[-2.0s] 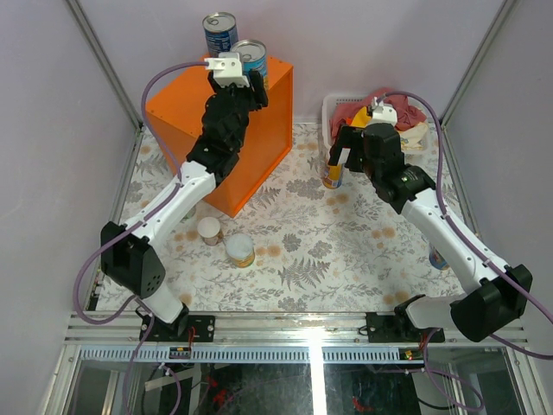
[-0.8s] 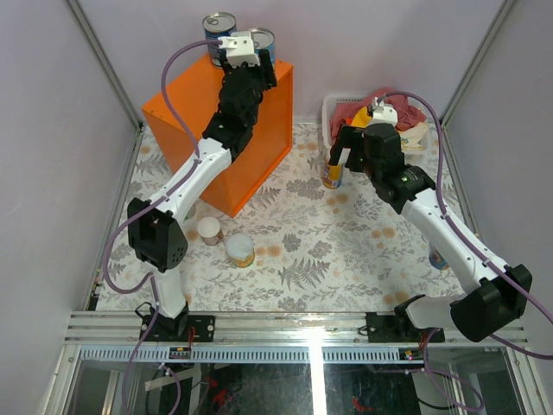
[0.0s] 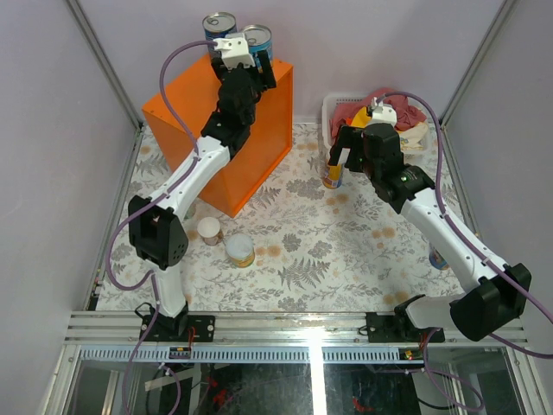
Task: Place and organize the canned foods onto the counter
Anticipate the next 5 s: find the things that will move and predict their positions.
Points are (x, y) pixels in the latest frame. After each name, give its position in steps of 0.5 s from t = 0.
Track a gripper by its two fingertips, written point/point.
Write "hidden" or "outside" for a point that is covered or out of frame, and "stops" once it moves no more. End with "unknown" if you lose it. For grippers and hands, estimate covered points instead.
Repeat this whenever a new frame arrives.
tall colourful blue can with white lid: (443, 252) (443, 252) (443, 252) (443, 252) (443, 252) (443, 252) (443, 251) (443, 250) (438, 241) (403, 222) (353, 212)
robot's left gripper: (231, 66)/(258, 61) (237, 76)/(268, 70) (285, 104)/(320, 105) (298, 121)/(333, 127) (305, 128)/(340, 135) (308, 130)/(343, 137) (312, 133)/(346, 141) (310, 130)/(344, 138) (309, 134)/(342, 142) (303, 135)/(336, 141) (271, 139)/(304, 141)
robot's right gripper: (332, 150)/(363, 154) (343, 158)/(374, 165) (394, 175)/(416, 200) (435, 206)/(449, 237) (453, 216)/(464, 247) (457, 221)/(467, 251) (454, 224)/(465, 253) (454, 229)/(463, 250) (445, 222)/(458, 243) (404, 206)/(424, 220) (346, 196)/(369, 200)

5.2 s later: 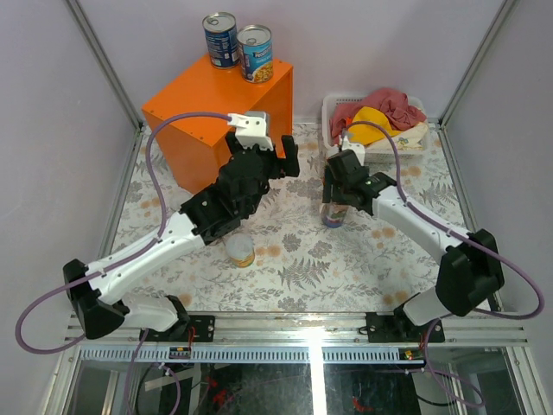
tall colourful blue can with white lid: (335, 208) (309, 211) (303, 213) stops
robot's left gripper: (261, 144)/(295, 145) (242, 155)/(275, 154) (239, 160)/(272, 158) (238, 162)/(271, 161) (229, 169)/(261, 167) (255, 196)/(284, 200) (278, 216)/(306, 226) (283, 216)/(312, 224) (290, 211)/(319, 216) (289, 205)/(317, 206) (291, 204)/(309, 204)
robot's right gripper: (328, 195)/(351, 196) (299, 201)/(322, 197) (291, 204)/(317, 199) (289, 200)/(318, 194) (295, 182)/(326, 180) (335, 154)/(366, 163) (343, 155)/(374, 164) stops

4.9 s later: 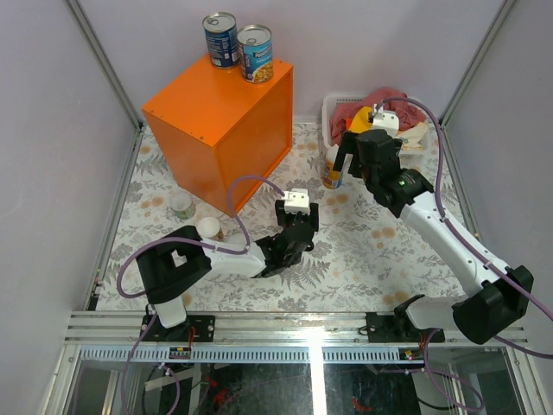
tall colourful blue can with white lid: (303, 213) hidden (279, 128) (252, 92) hidden hidden hidden (206, 61) stops
robot's left gripper: (291, 204)/(309, 204) (289, 191)/(308, 194) (268, 124)/(291, 124) (227, 74)/(252, 69) (207, 62)/(231, 55) (198, 62)/(220, 54) (190, 57)/(210, 48) (190, 52)/(210, 42) (188, 49)/(207, 38) (183, 50)/(210, 35) (182, 48)/(213, 30)
robot's right gripper: (341, 156)/(373, 161) (341, 153)/(373, 159) (340, 152)/(373, 158) (339, 149)/(371, 155) (338, 148)/(370, 154) (336, 145)/(368, 151) (333, 143)/(365, 149) (333, 147)/(364, 152) stops

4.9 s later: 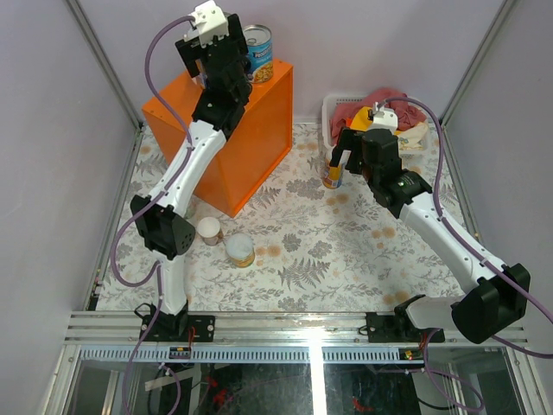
robot's left gripper: (182, 49)/(213, 31) (180, 47)/(213, 27) (181, 33)/(218, 12) (166, 46)/(197, 34) (216, 72)/(222, 71) (211, 62)/(214, 60) (212, 63)/(215, 61) (210, 61)/(214, 60) (204, 61)/(208, 60) (232, 83)/(249, 77) (259, 129)/(286, 130)
robot's right gripper: (335, 150)/(365, 156) (334, 150)/(365, 156) (336, 150)/(367, 156) (342, 153)/(373, 160) (343, 153)/(371, 160) (343, 151)/(370, 158) (339, 153)/(367, 159) (339, 151)/(367, 157) (340, 155)/(369, 161) (340, 159)/(370, 164) (333, 169)/(362, 172)

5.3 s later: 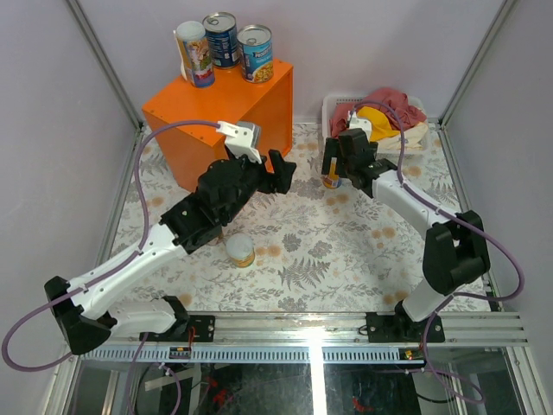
tall yellow can with white lid: (334, 168) (333, 168) (333, 170) (325, 185) (303, 209) (297, 212) stops
robot's left gripper: (269, 158)/(294, 163) (276, 176)/(301, 184) (273, 186)/(297, 195) (267, 199)/(290, 207) (262, 213)/(285, 222) (253, 222)/(276, 229) (254, 224)/(277, 230) (261, 224)/(284, 232) (275, 227)/(297, 238) (289, 213)/(312, 223) (288, 203)/(311, 211)
robot's right gripper: (328, 165)/(357, 168) (321, 159)/(349, 161) (325, 159)/(343, 160) (317, 177)/(337, 176) (292, 200)/(313, 197) (288, 207)/(309, 203) (283, 204)/(311, 200) (286, 196)/(315, 193) (307, 176)/(337, 178) (323, 172)/(354, 176) (328, 170)/(359, 174)

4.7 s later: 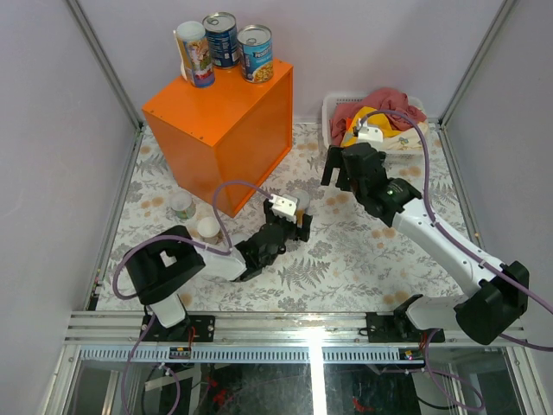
tall yellow can with white lid: (297, 212) (297, 212) (295, 210) (296, 200) (300, 158) (266, 104) (244, 75) (237, 76) (233, 76) stops
robot's left gripper: (286, 206)/(310, 215) (289, 200)/(312, 207) (293, 197)/(308, 202) (291, 196)/(308, 202) (294, 141)/(315, 146) (253, 64)/(279, 63) (221, 58)/(246, 55) (212, 57)/(236, 53) (209, 59)/(232, 53) (204, 55)/(235, 46) (198, 46)/(233, 34)
robot's right gripper: (327, 171)/(357, 175) (329, 170)/(359, 174) (329, 171)/(359, 174) (330, 170)/(360, 174) (330, 170)/(361, 173) (328, 160)/(358, 164) (321, 159)/(351, 164) (318, 159)/(347, 163) stops

